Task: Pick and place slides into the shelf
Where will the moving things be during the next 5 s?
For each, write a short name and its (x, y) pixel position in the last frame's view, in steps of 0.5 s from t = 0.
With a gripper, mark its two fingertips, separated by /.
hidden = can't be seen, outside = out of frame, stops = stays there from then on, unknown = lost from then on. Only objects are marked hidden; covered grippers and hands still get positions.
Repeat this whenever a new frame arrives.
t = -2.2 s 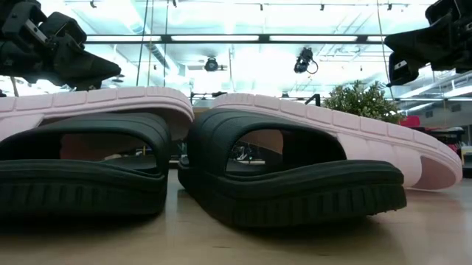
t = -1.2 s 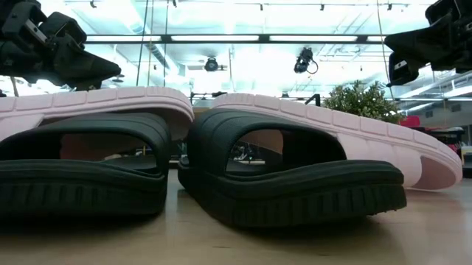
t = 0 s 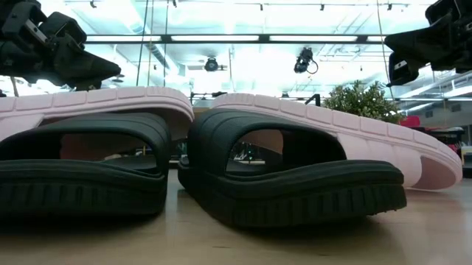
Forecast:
robot's left gripper: (118, 72)/(116, 70) (118, 72)/(116, 70) (118, 73)/(116, 70) (118, 73)/(116, 70) (118, 71)/(116, 69) (122, 65)/(120, 64) (121, 19)/(121, 18) (133, 8)/(132, 6) outside (143, 5)/outside outside
robot's right gripper: (388, 38)/(386, 39) (388, 38)/(386, 39) (388, 38)/(386, 39) (388, 38)/(386, 39) (388, 38)/(386, 39) (384, 34)/(382, 34) (377, 25)/(376, 25) outside outside outside outside

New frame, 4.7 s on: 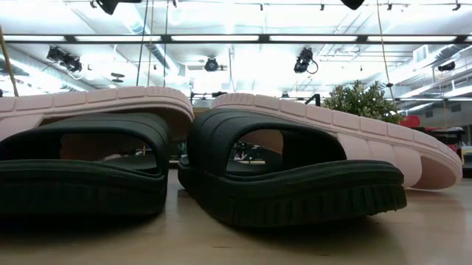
pink slide sandal: (337, 138) (337, 138) (337, 138) (337, 138) (337, 138) (337, 138) (337, 138) (337, 138) (337, 139) (336, 141) (336, 151)
robot's left gripper: outside outside outside (92, 6)/outside (96, 11)/outside (79, 16)/outside (72, 34)/(57, 20) (65, 36)/(50, 23) stops
robot's right gripper: outside outside outside outside/(362, 14) (374, 20)/(356, 33) (389, 54)/(369, 66) (386, 92)/(369, 98) (426, 98)/(397, 104) (453, 155)/(411, 153) (400, 148)/(373, 144) (386, 170)/(364, 161)

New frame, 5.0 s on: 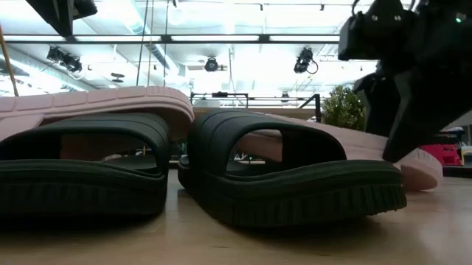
robot's left gripper: (63, 36)/(51, 24) (64, 36)/(51, 24) (64, 36)/(51, 24) (64, 36)/(51, 24) (66, 36)/(52, 25) (121, 35)/(114, 33) (131, 31)/(126, 31) outside/(155, 3) outside outside outside
robot's right gripper: (386, 170)/(364, 161) (384, 186)/(372, 181) (390, 151)/(384, 150) (380, 101)/(376, 101) outside outside outside outside outside outside outside

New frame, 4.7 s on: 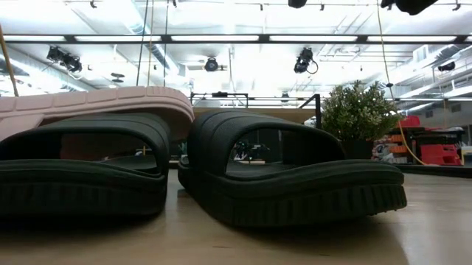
pink slide sandal: hidden hidden hidden hidden hidden (231, 3) (202, 4) (177, 19) (169, 50) (170, 68) (170, 86)
robot's left gripper: outside outside outside outside outside outside outside (162, 4)/(162, 4) (167, 49)/(167, 49) (168, 57)/(168, 57) (168, 73)/(168, 73)

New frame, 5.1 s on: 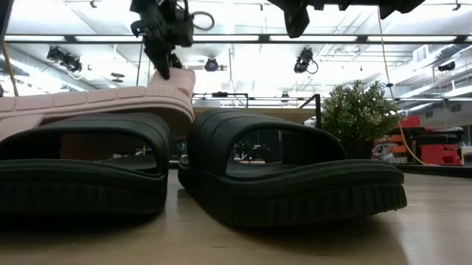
robot's left gripper: (167, 79)/(166, 78) (167, 86)/(166, 85) (170, 89)/(169, 87) (170, 90)/(168, 87) (169, 91)/(167, 86) (168, 93)/(164, 88) (176, 77)/(173, 72) (174, 57)/(172, 54) outside outside (87, 16)/(83, 18)
robot's right gripper: outside outside outside outside outside outside outside/(254, 1) outside/(254, 4) outside/(257, 13) outside/(259, 0) (215, 19)/(211, 29)

